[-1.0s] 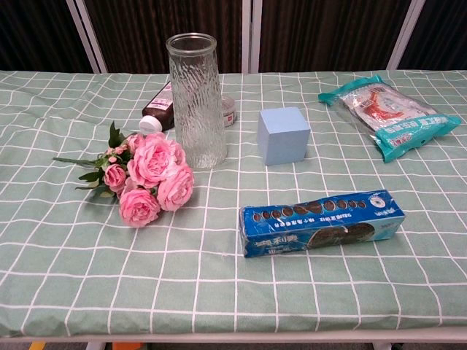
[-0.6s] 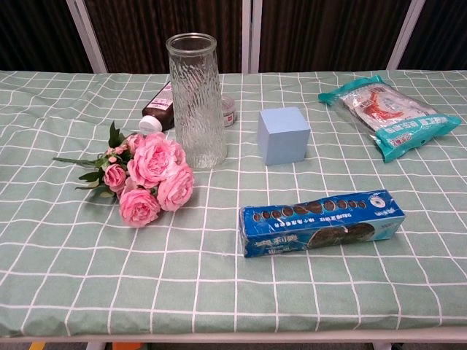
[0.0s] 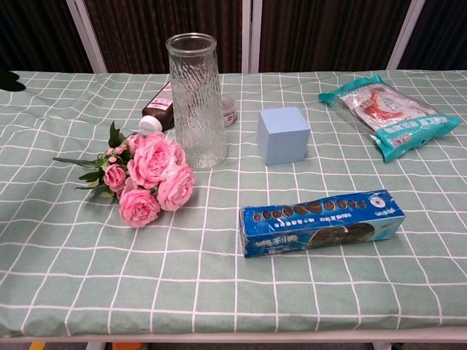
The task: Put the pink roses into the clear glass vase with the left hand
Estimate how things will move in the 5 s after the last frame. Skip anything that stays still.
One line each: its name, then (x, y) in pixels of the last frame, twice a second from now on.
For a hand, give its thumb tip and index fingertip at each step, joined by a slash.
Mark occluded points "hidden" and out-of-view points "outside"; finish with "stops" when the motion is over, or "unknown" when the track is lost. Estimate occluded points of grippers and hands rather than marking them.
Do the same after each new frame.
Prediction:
pink rose bouquet: (137, 174) (137, 174) (137, 174) (138, 174) (130, 175) (111, 178) (64, 144) hidden hidden hidden (164, 2)
left robot hand: (0, 198)/(25, 87) (69, 210)/(113, 115) (113, 212)/(159, 129) (129, 215)/(176, 137) (136, 214)/(175, 145) (132, 212)/(154, 161) (102, 174)/(112, 119) outside outside outside outside

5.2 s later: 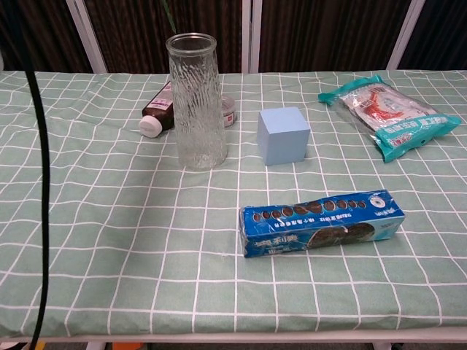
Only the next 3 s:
pink rose bouquet: (164, 2) (165, 6) (183, 20) (184, 27) (182, 31) stops

